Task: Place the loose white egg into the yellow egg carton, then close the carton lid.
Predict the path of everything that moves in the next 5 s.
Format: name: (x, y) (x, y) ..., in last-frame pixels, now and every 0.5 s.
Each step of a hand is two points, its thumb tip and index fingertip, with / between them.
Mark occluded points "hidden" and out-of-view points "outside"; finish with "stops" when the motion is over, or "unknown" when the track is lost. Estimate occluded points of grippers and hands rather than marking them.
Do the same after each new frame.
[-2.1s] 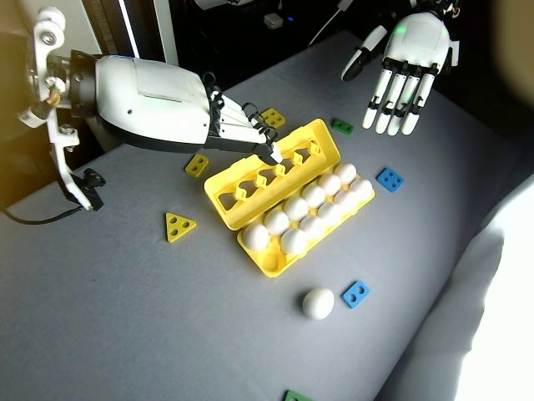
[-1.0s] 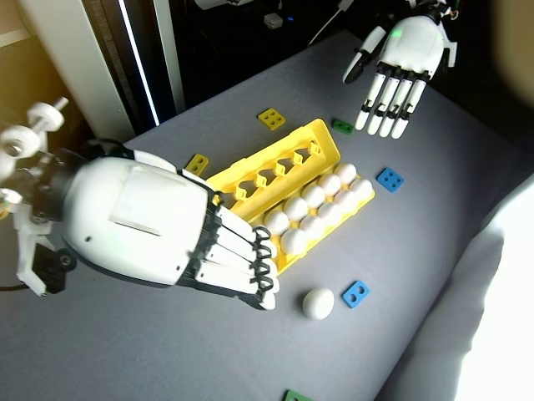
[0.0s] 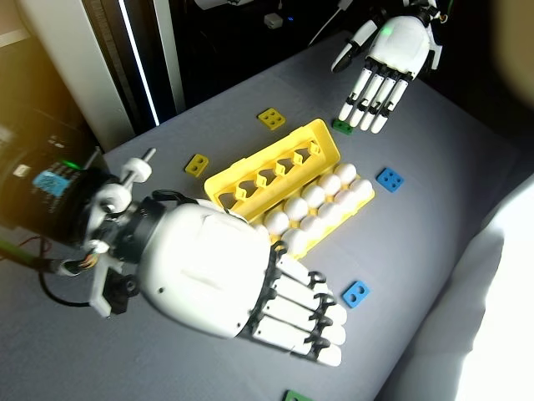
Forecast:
left robot hand: (255, 234)/(325, 294) (272, 256)/(347, 296) (289, 264)/(361, 292) (302, 288)/(356, 308) (311, 301)/(359, 322) (312, 304)/(359, 324) (312, 304)/(357, 324) (312, 303)/(355, 321) (310, 299)/(353, 317) stops
right robot hand: (335, 70)/(342, 119) (334, 66)/(340, 116) (325, 55)/(328, 105) (325, 65)/(329, 115) (323, 69)/(327, 119) (322, 71)/(327, 120) (322, 72)/(327, 121) stops

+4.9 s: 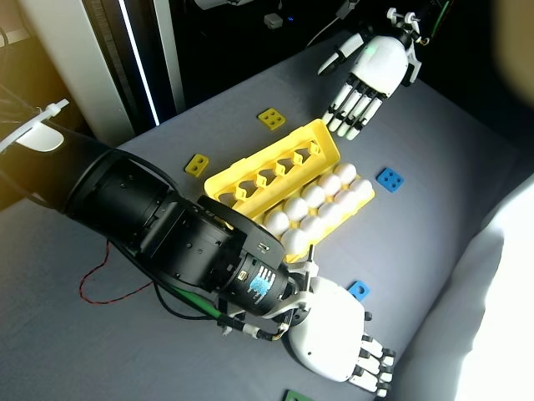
left robot hand: (310, 301)/(350, 320) (311, 295)/(350, 314) (305, 302)/(344, 321) (306, 299)/(344, 318) (308, 295)/(345, 314) (308, 295)/(341, 312) (307, 295)/(338, 311) (307, 295)/(337, 311) (308, 295)/(338, 311) (300, 280)/(331, 295) (285, 255)/(317, 270)

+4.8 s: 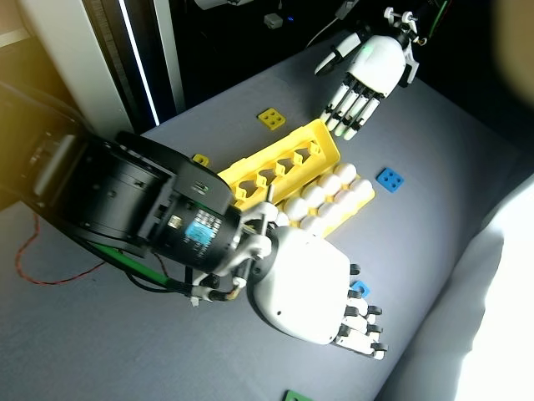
left robot hand: (290, 257)/(322, 272) (278, 251)/(309, 266) (269, 251)/(300, 266) (263, 252)/(294, 268) (261, 252)/(291, 268) (260, 251)/(290, 267) (260, 250)/(291, 268) (259, 249)/(293, 270) (261, 237)/(299, 258) (268, 208)/(310, 226) (274, 179)/(321, 194)

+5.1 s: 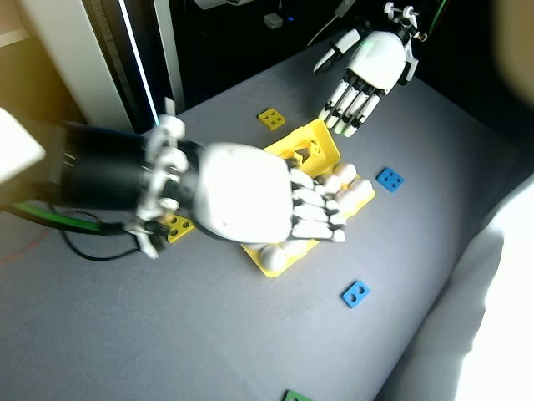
yellow egg carton lid: (272, 174) (272, 174) (272, 174) (284, 181) (295, 188) (307, 195) (308, 200) (308, 205) (309, 211) stops
left robot hand: (275, 173)/(324, 187) (237, 165)/(296, 194) (199, 157)/(269, 200) (204, 160)/(268, 202) (209, 163)/(268, 204) (214, 165)/(268, 206) (213, 164)/(267, 204) (212, 163)/(266, 203) (211, 161)/(264, 201) (211, 157)/(264, 195) (212, 152)/(264, 188)
right robot hand: (315, 70)/(322, 119) (310, 77)/(319, 121) (305, 84)/(315, 123) (308, 86)/(318, 129) (310, 89)/(320, 136) (313, 92)/(322, 142) (322, 85)/(333, 135) (331, 78)/(345, 129) (340, 71)/(356, 122) (340, 58)/(351, 106) (338, 48)/(345, 92)

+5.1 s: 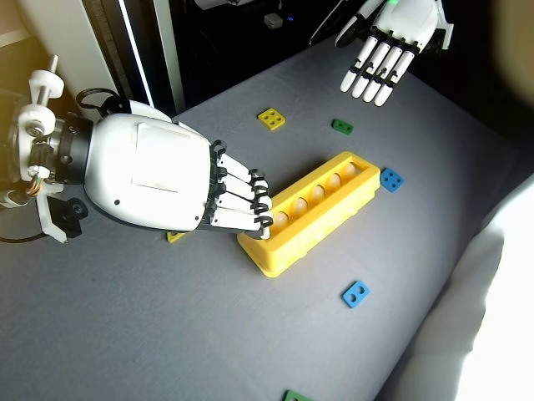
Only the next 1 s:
right robot hand: (338, 46)/(344, 89) (329, 47)/(335, 91) (328, 50)/(335, 97)

